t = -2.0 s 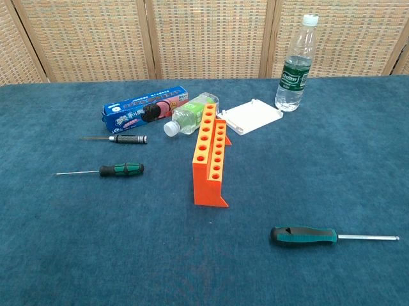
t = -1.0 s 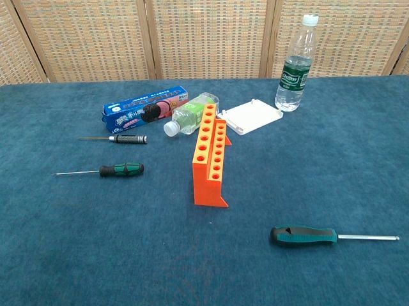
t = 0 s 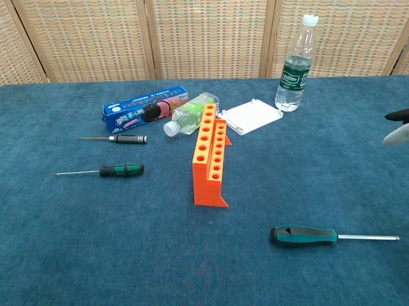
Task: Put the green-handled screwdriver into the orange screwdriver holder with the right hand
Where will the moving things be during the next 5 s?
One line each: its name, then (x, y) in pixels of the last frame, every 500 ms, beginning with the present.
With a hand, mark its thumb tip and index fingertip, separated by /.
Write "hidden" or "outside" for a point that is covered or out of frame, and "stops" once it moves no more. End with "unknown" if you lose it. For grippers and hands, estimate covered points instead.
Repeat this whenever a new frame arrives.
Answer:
large teal-and-black screwdriver: (318, 237) (318, 237) (318, 237) (318, 237) (318, 237) (318, 237) (318, 237) (318, 237) (319, 228) (316, 178) (320, 113)
right robot hand: (408, 190)/(385, 142) (379, 212)/(346, 169) (361, 222)/(333, 184) (335, 237)/(309, 200) (311, 242)/(289, 208) (298, 243)/(279, 211) (297, 247)/(279, 217) (297, 250)/(282, 222) (298, 240)/(288, 217) (304, 186)/(297, 163) (321, 114)/(315, 92)

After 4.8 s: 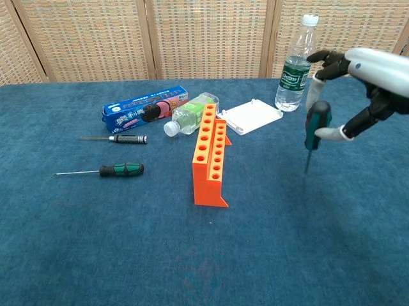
large teal-and-black screwdriver: (316, 129) (326, 88) (305, 63) (287, 43) (279, 38) (272, 42) (260, 46) (238, 44) (220, 47) (214, 54) (208, 63)
right robot hand: (316, 133)/(310, 110) (327, 86)/(322, 64) (307, 59)/(302, 39) (290, 37)/(283, 17) (285, 27)/(277, 8) (276, 28)/(267, 9) (263, 31)/(253, 12) (240, 27)/(231, 10) (221, 34)/(212, 15) (214, 43)/(205, 24) (208, 53)/(200, 35)

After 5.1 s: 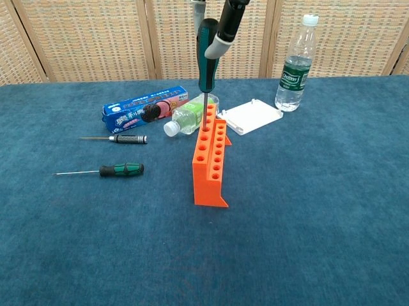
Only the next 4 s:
large teal-and-black screwdriver: (207, 64) (208, 82) (210, 95) (212, 103) (208, 113) stops
right robot hand: (207, 55)/(199, 38) (207, 73)/(200, 55) (210, 87)/(203, 69) (213, 95)/(207, 79) (213, 99)/(204, 79) (214, 85)/(201, 60) (270, 40)/(249, 10) (403, 78)/(373, 26) outside

